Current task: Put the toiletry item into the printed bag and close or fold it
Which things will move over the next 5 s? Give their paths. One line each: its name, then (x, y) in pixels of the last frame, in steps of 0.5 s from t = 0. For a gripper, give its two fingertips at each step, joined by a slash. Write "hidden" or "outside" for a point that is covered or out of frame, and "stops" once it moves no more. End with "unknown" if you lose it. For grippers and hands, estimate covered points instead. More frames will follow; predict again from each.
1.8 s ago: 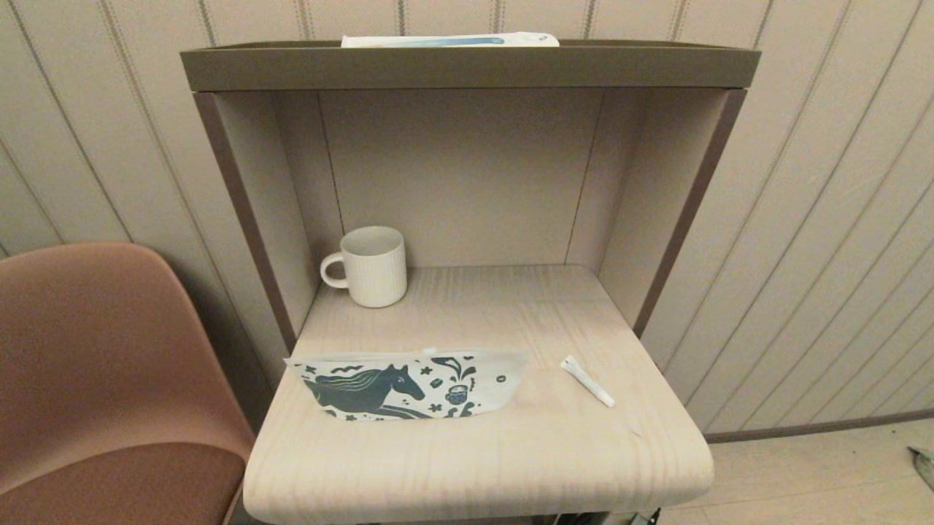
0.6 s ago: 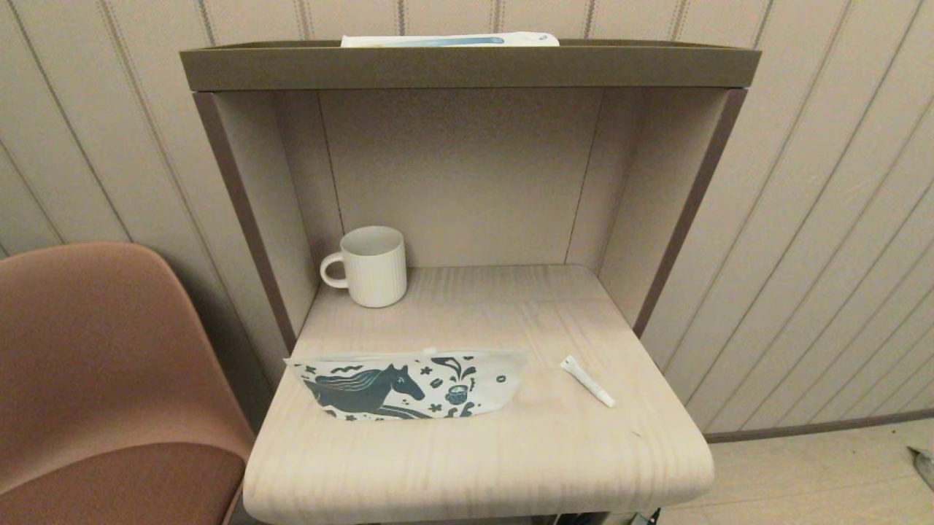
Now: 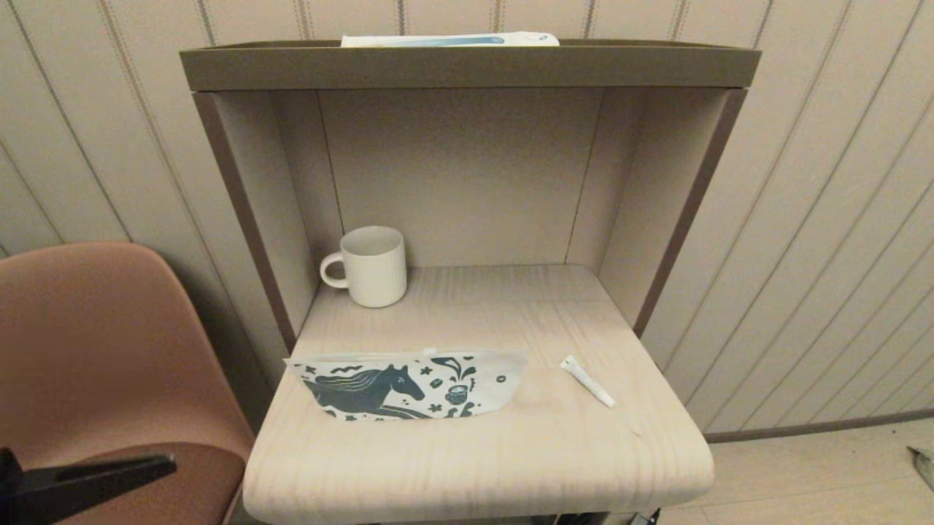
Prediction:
robot's left gripper: (181, 458)/outside (219, 403)/(239, 496) (255, 357)/(277, 433) (270, 322)/(290, 391) (290, 320)/(310, 382) (322, 341)/(326, 415) (333, 343)/(336, 417) (355, 333)/(360, 411) (357, 337)/(361, 416) (358, 342)/(357, 420) (357, 353)/(357, 398)

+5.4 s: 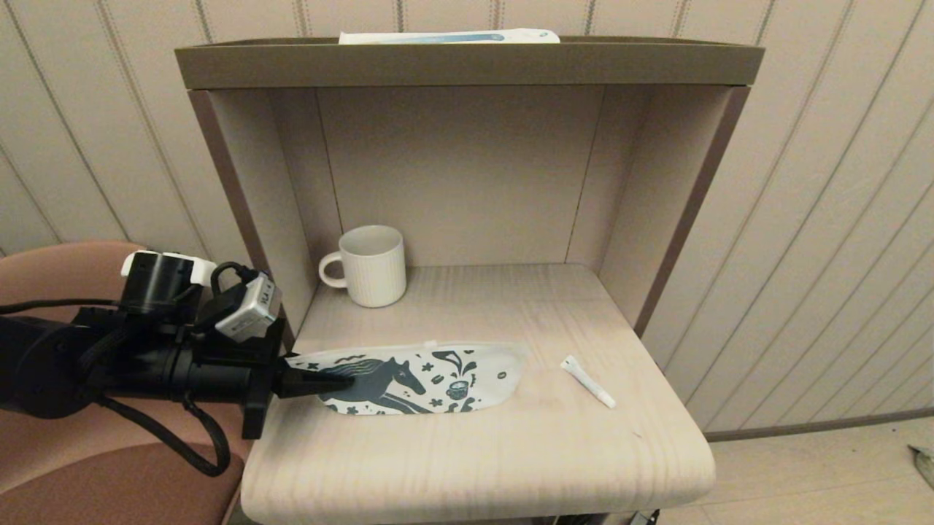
horse-print zip pouch: (409, 379) (409, 384) (433, 374) (449, 395) (449, 390) (448, 385) (457, 380) (474, 380) (489, 383) (496, 390) (504, 397)
robot's left gripper: (356, 379)/(356, 381) (347, 383)/(347, 385) (367, 369)/(366, 372) (377, 380)/(376, 382) (380, 371)/(380, 373) (382, 373)/(382, 375) (390, 368)/(390, 370) (402, 366)/(402, 368) (407, 370)/(407, 372) (412, 375)/(412, 378) (427, 382)/(427, 384)
robot's right gripper: outside outside outside outside outside outside outside (644, 290)/(646, 288) (535, 341)/(551, 311) (520, 367)/(543, 302) (505, 373)/(529, 294)

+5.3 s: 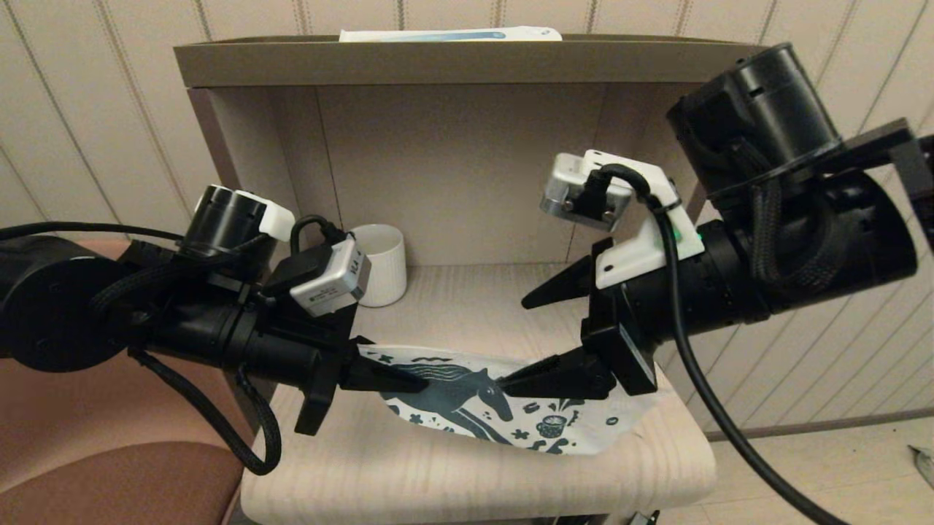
robot's right gripper: (500, 389)/(524, 305) (528, 405)/(547, 311) (540, 425)/(556, 324) (532, 423)/(546, 320) (527, 421)/(538, 319) (528, 400)/(537, 330) (524, 374)/(524, 368) (539, 373)/(540, 368) (596, 393)/(596, 387) (647, 403)/(646, 396) (663, 401)/(663, 394)

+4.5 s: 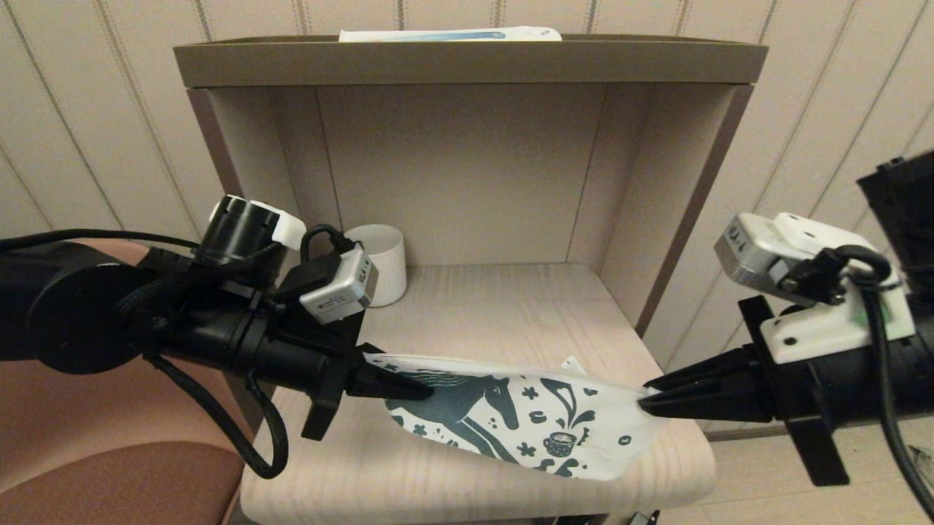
horse-print zip pouch: (518, 414) (520, 410) (513, 401) (502, 400) (467, 387) (448, 381) stops
robot's left gripper: (430, 387)/(430, 390) (431, 387)/(430, 389) (434, 386)/(434, 388) (413, 381)/(412, 383) (385, 378)/(385, 381) (380, 372)/(380, 374) (380, 375)/(380, 377) stops
robot's right gripper: (643, 403)/(643, 397) (664, 401)/(663, 395) (650, 413)/(648, 360) (645, 332)/(665, 292) (638, 317)/(639, 316) (611, 335)/(622, 324) (587, 385)/(614, 352) (581, 398)/(614, 357) (569, 397)/(606, 353) stops

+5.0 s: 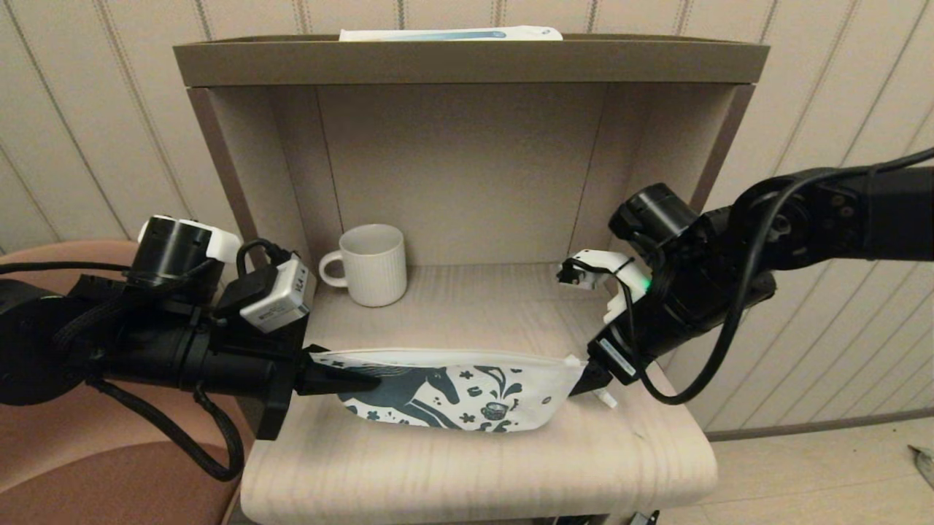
horse-print zip pouch: (448, 388) (448, 388) (448, 388) (448, 392) (451, 392) (473, 407) (495, 425) stops
small white tube: (587, 381) (587, 381) (588, 381) (594, 374) (602, 341) (611, 284) (591, 269) (567, 293) (551, 340) (533, 383) (520, 394)
robot's left gripper: (381, 380)/(381, 382) (382, 379)/(382, 381) (382, 380)/(382, 383) (381, 382)/(381, 384) (382, 383)/(382, 385) (402, 399)/(402, 401) (417, 405)/(417, 408) (408, 382)/(407, 384) (404, 382)/(404, 384) (406, 385)/(406, 387) (405, 390)/(404, 392)
robot's right gripper: (564, 394)/(602, 350) (567, 394)/(605, 348) (582, 396)/(602, 370) (595, 389)/(597, 386) (604, 354)/(606, 351) (616, 292)/(618, 290) (594, 278)/(596, 276) (572, 301)/(573, 298) (560, 374)/(560, 369) (540, 404)/(540, 398) (521, 415)/(520, 409)

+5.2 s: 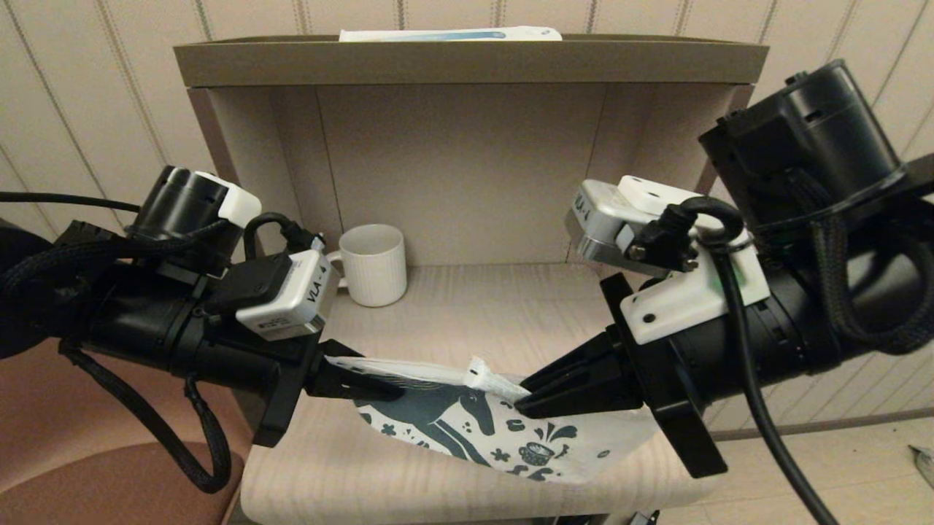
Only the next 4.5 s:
horse-print zip pouch: (496, 419) (498, 429) (501, 437) (504, 438) (505, 432) (506, 426) (506, 421) stops
small white tube: (515, 392) (504, 382) (500, 385) (505, 404) (512, 402) (518, 401) (519, 396) (508, 383) (499, 380) (491, 374)
robot's right gripper: (518, 408)/(518, 402) (511, 387)/(511, 381) (504, 401)/(504, 395) (508, 414)/(508, 408) (526, 391)/(526, 385) (528, 407)/(528, 400) (514, 414)/(513, 407) (507, 392)/(507, 386) (501, 397)/(501, 391) (496, 387)/(496, 381)

